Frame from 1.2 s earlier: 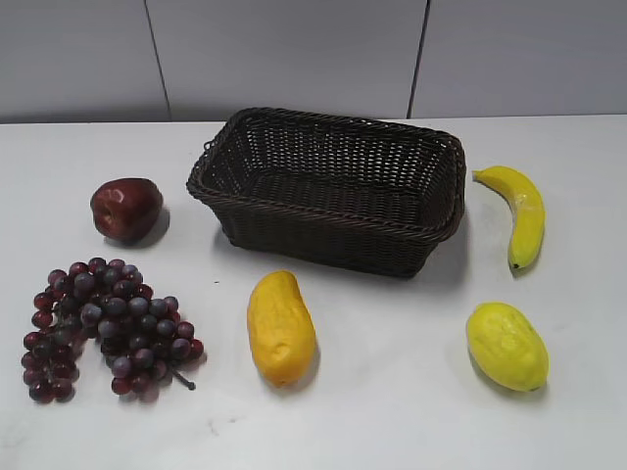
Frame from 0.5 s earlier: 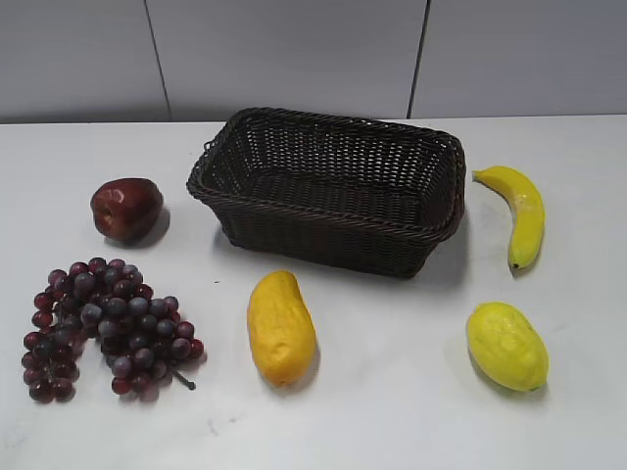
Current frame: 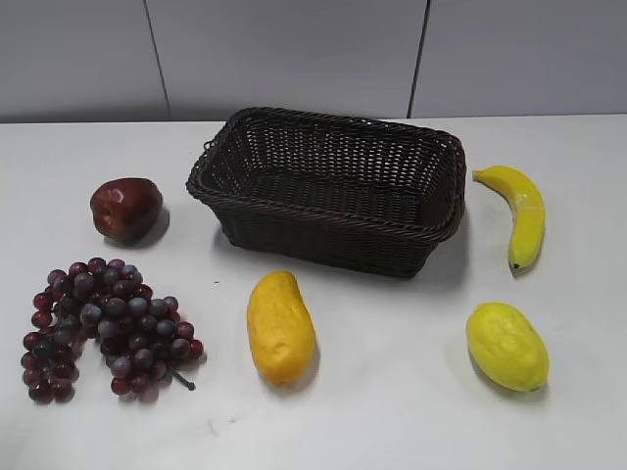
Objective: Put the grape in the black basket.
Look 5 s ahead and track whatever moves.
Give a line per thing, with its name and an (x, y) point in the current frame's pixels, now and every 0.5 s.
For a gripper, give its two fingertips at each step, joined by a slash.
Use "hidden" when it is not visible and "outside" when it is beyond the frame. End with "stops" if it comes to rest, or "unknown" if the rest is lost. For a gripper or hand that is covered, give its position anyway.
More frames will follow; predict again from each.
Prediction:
bunch of dark purple grapes: (106, 328) (106, 328) (108, 326) (113, 292) (102, 123) (122, 22) (313, 55) (335, 148) (316, 169) (309, 169) (307, 167)
robot's left gripper: outside outside/(36, 325) (86, 334)/(129, 340) (96, 308)/(108, 309) (24, 121)/(36, 123) outside outside (315, 139)/(323, 142) (303, 127)/(342, 144) (180, 18)/(225, 33) outside/(33, 49)

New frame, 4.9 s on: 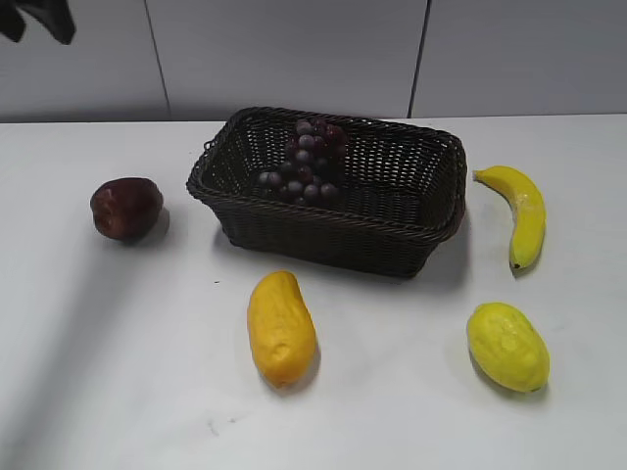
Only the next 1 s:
robot's left gripper: (25, 30)/(75, 39) outside outside

